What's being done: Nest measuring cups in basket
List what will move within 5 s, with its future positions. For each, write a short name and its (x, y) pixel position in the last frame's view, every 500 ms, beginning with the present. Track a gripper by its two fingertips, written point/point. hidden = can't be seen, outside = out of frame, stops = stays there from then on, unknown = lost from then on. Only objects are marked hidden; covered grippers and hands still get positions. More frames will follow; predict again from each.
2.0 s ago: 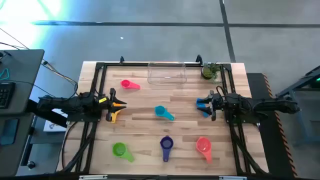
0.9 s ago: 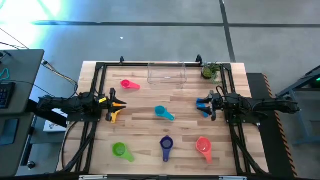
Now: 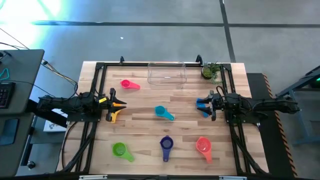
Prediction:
robot's left gripper: (127, 104)/(126, 107) (127, 104)/(126, 107) (127, 104)/(126, 107) (126, 106)/(125, 109) (122, 105)/(122, 108) (120, 123)/(119, 126) (119, 136)/(118, 138) (123, 141)/(121, 145) (124, 143)/(122, 147) (123, 146)/(123, 146) (123, 146)/(123, 146)

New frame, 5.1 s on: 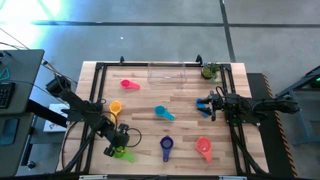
green measuring cup: (122, 153) (132, 141) (142, 128) (151, 116) (149, 116) (145, 121) (141, 125) (138, 128) (138, 130) (139, 131) (140, 133)
robot's left gripper: (124, 145)/(124, 146) (134, 131)/(134, 131) (143, 120)/(143, 121) (147, 111)/(147, 111) (142, 114)/(142, 114) (135, 120)/(135, 120) (135, 122)/(135, 122) (134, 124)/(134, 124) (133, 126)/(133, 126) (134, 126)/(134, 126) (136, 129)/(136, 129)
robot's right gripper: (197, 109)/(197, 103) (197, 109)/(197, 103) (197, 109)/(197, 103) (197, 109)/(197, 103) (197, 107)/(197, 102) (205, 97)/(203, 92) (205, 92)/(202, 86) (178, 113)/(176, 106) (155, 135)/(153, 127) (145, 141)/(143, 133) (147, 142)/(145, 134)

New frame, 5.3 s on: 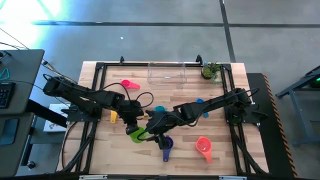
green measuring cup: (141, 134) (143, 134) (145, 134) (145, 131) (145, 131) (146, 131) (146, 131) (146, 130) (150, 130) (157, 129) (175, 128)
robot's left gripper: (138, 129)/(138, 129) (139, 128)/(139, 128) (143, 128)/(143, 128) (144, 126)/(144, 126) (145, 124)/(145, 125) (146, 124)/(146, 125) (146, 124)/(146, 125) (147, 123)/(148, 125) (147, 122)/(148, 123) (149, 121)/(149, 123) (150, 121)/(150, 122)
robot's right gripper: (147, 141)/(145, 132) (149, 137)/(147, 129) (148, 140)/(146, 132) (148, 139)/(146, 133) (147, 136)/(147, 136) (147, 135)/(147, 135) (147, 135)/(147, 135) (147, 135)/(147, 134) (149, 135)/(149, 135) (153, 134)/(153, 134) (170, 130)/(170, 130)

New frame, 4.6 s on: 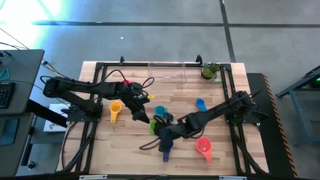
green measuring cup: (159, 129) (181, 127) (196, 130) (204, 140) (205, 146) (205, 147) stops
robot's left gripper: (149, 121)/(149, 123) (150, 121)/(150, 122) (150, 121)/(150, 122) (150, 121)/(150, 122) (151, 118)/(151, 120) (151, 117)/(152, 119) (152, 116)/(152, 117) (152, 116)/(152, 117) (152, 116)/(152, 117) (152, 116)/(152, 117) (153, 112)/(153, 113)
robot's right gripper: (156, 133)/(156, 133) (175, 129)/(175, 129) (190, 131)/(190, 131) (199, 141)/(199, 141) (199, 147)/(199, 147) (200, 149)/(200, 149) (199, 148)/(199, 148) (199, 148)/(199, 148) (198, 149)/(200, 147) (194, 144)/(196, 141) (188, 130)/(190, 128)

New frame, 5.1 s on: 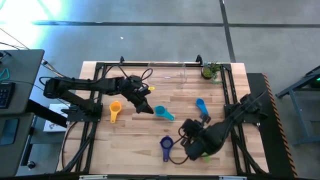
robot's left gripper: (153, 112)/(153, 113) (153, 111)/(153, 112) (151, 118)/(151, 119) (151, 119)/(151, 121) (151, 119)/(151, 121) (151, 119)/(151, 121) (151, 119)/(151, 121) (151, 119)/(151, 121) (151, 119)/(151, 121) (150, 125)/(150, 127) (147, 132)/(147, 135)
robot's right gripper: (187, 127)/(189, 124) (188, 114)/(191, 109) (196, 122)/(201, 118) (209, 144)/(214, 142) (212, 155)/(217, 153) (212, 156)/(217, 154) (210, 155)/(215, 153) (209, 155)/(214, 154) (209, 156)/(214, 154) (207, 154)/(212, 153) (192, 147)/(196, 147)

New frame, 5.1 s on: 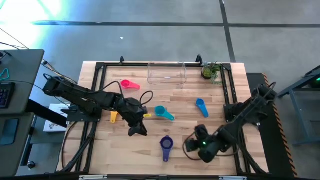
purple measuring cup: (166, 147) (166, 147) (166, 147) (166, 147) (167, 147) (168, 147) (174, 145) (184, 140) (194, 136) (202, 136) (202, 143)
robot's left gripper: (147, 132)/(147, 135) (140, 124)/(140, 126) (129, 111)/(129, 113) (127, 109)/(128, 112) (127, 109)/(128, 111) (127, 109)/(128, 111) (127, 109)/(128, 111) (127, 108)/(128, 111) (127, 108)/(128, 110) (128, 104)/(129, 106) (128, 102)/(130, 105)
robot's right gripper: (186, 144)/(190, 143) (171, 134)/(176, 133) (170, 139)/(175, 138) (170, 142)/(175, 141) (172, 142)/(173, 141) (172, 142)/(172, 142) (178, 138)/(178, 138) (192, 130)/(192, 130) (206, 118)/(206, 118) (206, 130)/(206, 130) (207, 138)/(207, 138)

